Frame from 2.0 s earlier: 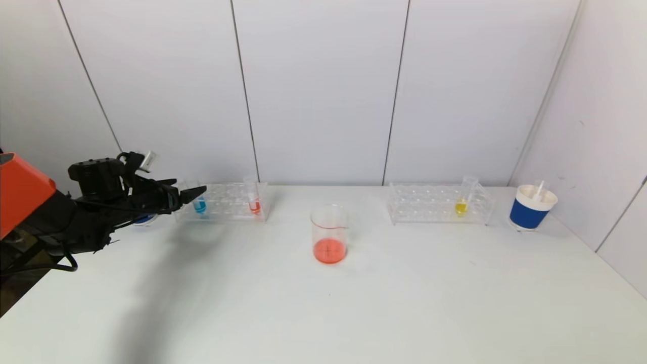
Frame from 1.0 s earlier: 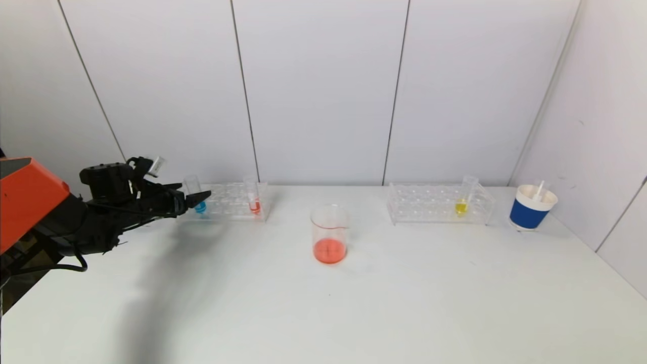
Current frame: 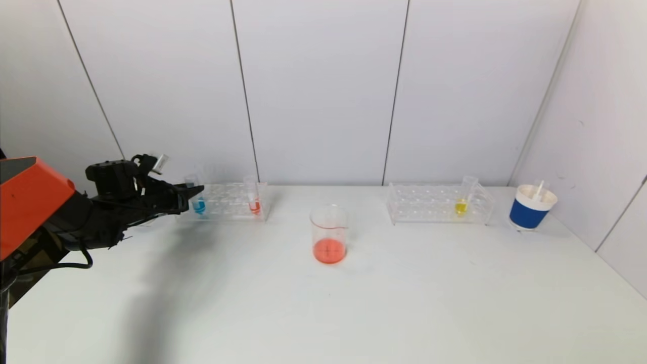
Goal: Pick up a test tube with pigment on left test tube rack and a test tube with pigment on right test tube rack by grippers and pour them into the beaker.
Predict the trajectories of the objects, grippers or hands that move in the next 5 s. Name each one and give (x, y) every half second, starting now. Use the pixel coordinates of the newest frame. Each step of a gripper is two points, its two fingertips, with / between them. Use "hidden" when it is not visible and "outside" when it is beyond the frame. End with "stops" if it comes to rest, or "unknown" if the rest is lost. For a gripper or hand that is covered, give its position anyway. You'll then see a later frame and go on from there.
test tube with blue pigment: (196, 195) (195, 192) (195, 189) (193, 183) (191, 171) (190, 157) (196, 143) (202, 128) (221, 136) (242, 151) (259, 165)
robot's left gripper: (189, 181)/(197, 183) (190, 181)/(196, 183) (191, 179)/(198, 181) (191, 170)/(198, 172) (188, 156)/(195, 158) (179, 138)/(187, 140) (180, 115)/(188, 117) (197, 106)/(205, 108) (220, 114)/(228, 118) (243, 131)/(251, 138) (262, 148)/(268, 157)

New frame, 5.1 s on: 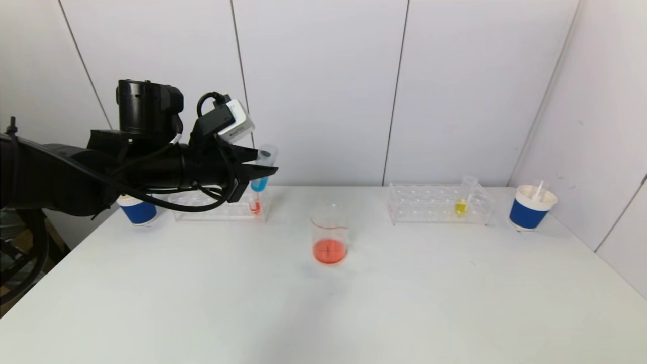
test tube with blue pigment: (263, 169) hidden hidden hidden hidden hidden (318, 186) (312, 189) (306, 191) (304, 188) (303, 186)
robot's left gripper: (267, 151)/(273, 161) (283, 153)/(288, 163) (307, 166)/(310, 176) (315, 175)/(316, 185) (316, 179)/(317, 190) (319, 179)/(320, 189) (324, 175)/(326, 186) (321, 177)/(322, 187) (314, 179)/(314, 189) (310, 175)/(310, 186) (311, 175)/(310, 185)

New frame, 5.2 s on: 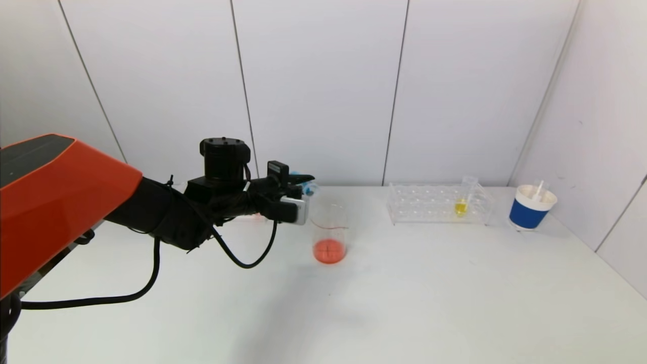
test tube with blue pigment: (302, 185) (301, 184) (304, 186) (305, 185) (309, 187) (312, 187) (312, 185) (312, 183) (314, 176) (315, 171) (318, 171)
robot's left gripper: (311, 175)/(311, 185) (310, 174)/(309, 184) (311, 176)/(310, 186) (312, 175)/(311, 185) (317, 177)/(315, 186) (319, 177)/(317, 186) (319, 176)/(317, 185) (319, 173)/(317, 182) (321, 165)/(319, 173) (325, 166)/(322, 173) (327, 166)/(324, 173)

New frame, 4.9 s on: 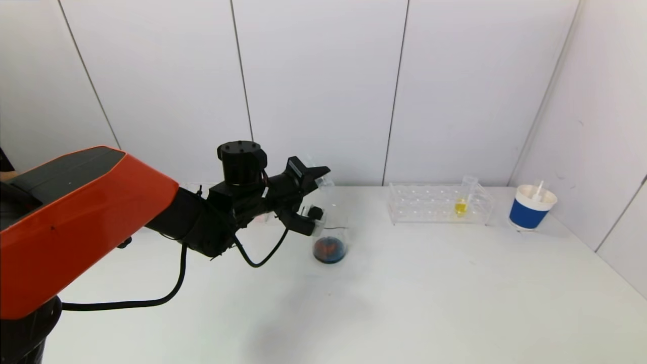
robot's left gripper: (327, 166)/(324, 174) (326, 164)/(323, 171) (330, 160)/(330, 169) (313, 147)/(318, 157) (287, 119)/(297, 127) (257, 100)/(269, 105) (195, 68)/(208, 71) (117, 68)/(132, 70) (63, 77)/(79, 78) (54, 106)/(69, 106) (77, 123)/(90, 121)

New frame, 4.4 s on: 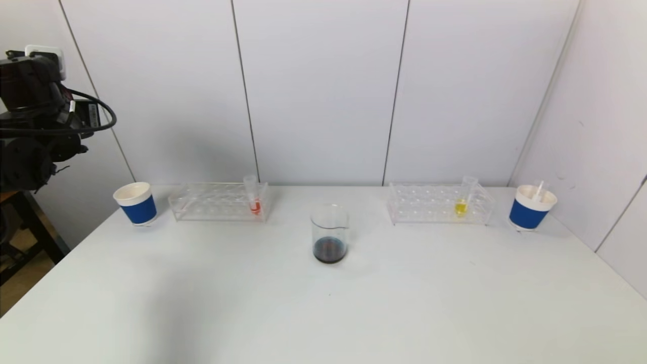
test tube with blue pigment: hidden hidden (123, 153) (130, 161) (136, 172) (137, 181) (136, 189) (135, 196) stops
robot's left gripper: (52, 101)/(67, 101) (71, 121)/(84, 119) (96, 133)/(108, 132) (106, 145)/(117, 143) (115, 156)/(126, 154) (118, 162)/(128, 160) (119, 170)/(130, 168) (120, 174)/(130, 171) (117, 174)/(132, 171) (102, 176)/(144, 166) (100, 176)/(144, 166)

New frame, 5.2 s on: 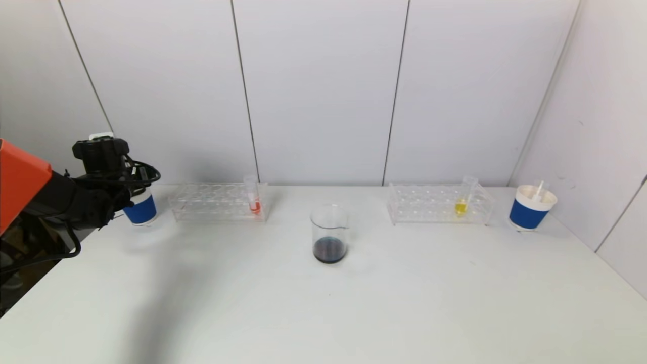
robot's left gripper: (99, 175)/(144, 165) (92, 170)/(139, 160) (70, 154)/(123, 143) (29, 132)/(94, 120) outside/(47, 101) outside outside outside outside outside outside

